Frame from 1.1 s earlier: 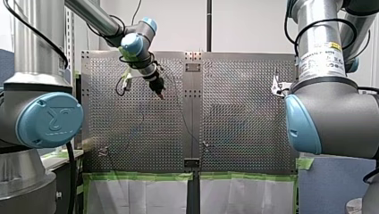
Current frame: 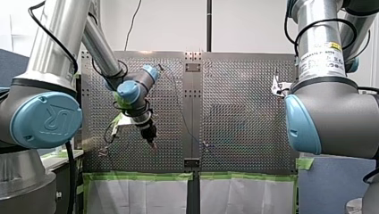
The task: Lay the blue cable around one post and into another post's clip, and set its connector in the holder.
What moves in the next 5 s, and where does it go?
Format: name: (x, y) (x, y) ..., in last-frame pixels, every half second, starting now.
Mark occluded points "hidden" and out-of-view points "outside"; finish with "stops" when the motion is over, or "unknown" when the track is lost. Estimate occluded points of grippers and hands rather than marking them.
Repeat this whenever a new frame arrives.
robot's left gripper: (153, 139) (147, 149) (146, 150) (155, 138) (157, 132) (159, 124) (161, 117) (161, 113) stops

